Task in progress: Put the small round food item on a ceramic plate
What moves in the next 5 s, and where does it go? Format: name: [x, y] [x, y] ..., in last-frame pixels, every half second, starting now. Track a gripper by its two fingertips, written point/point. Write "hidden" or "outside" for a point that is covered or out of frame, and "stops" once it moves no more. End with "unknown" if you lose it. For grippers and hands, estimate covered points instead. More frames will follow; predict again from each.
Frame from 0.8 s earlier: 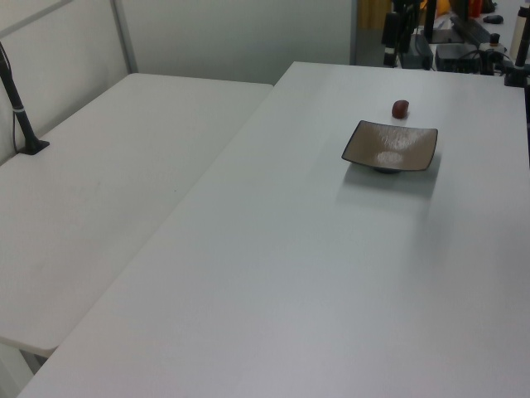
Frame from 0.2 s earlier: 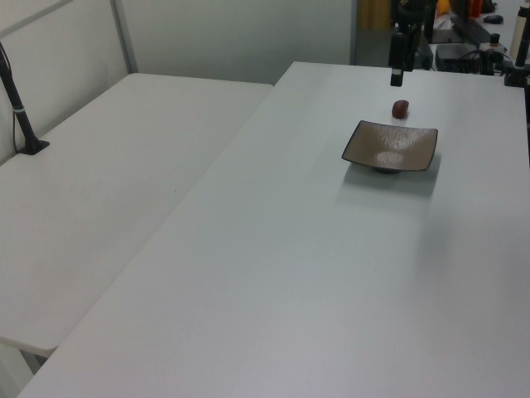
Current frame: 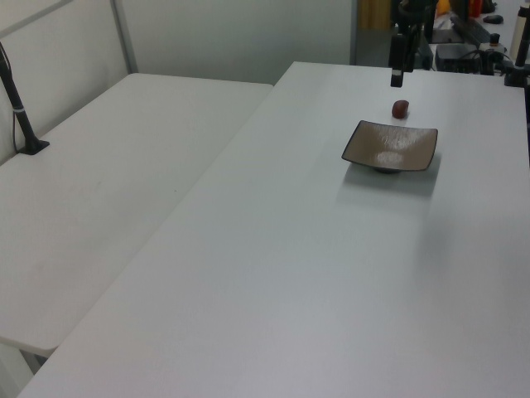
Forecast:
small reddish-brown food item: [400, 109] [400, 109] [400, 109] [400, 109] [400, 109] [400, 109] [400, 109] [402, 105] [402, 96] [391, 104] [382, 137]
gripper: [408, 73]/[397, 87] [402, 59]/[386, 70] [412, 50]/[386, 55] [427, 51]/[396, 47] [432, 76]/[401, 73] [423, 97]/[394, 94] [413, 107]/[390, 105] [403, 105]/[399, 104] [404, 94]/[400, 94] [392, 102]/[388, 103] [388, 117]/[373, 121]

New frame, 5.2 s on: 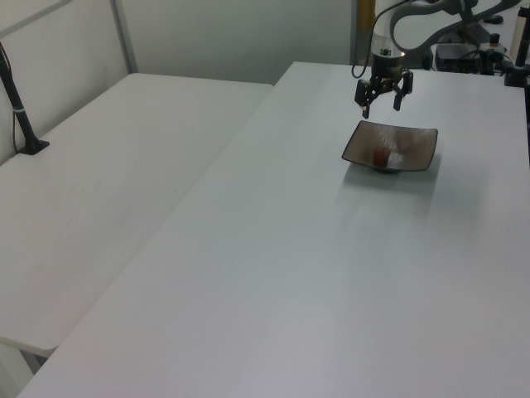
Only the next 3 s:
gripper: [395, 111]/[368, 118] [401, 89]/[379, 102] [407, 86]/[400, 103] [406, 92]/[397, 109] stops

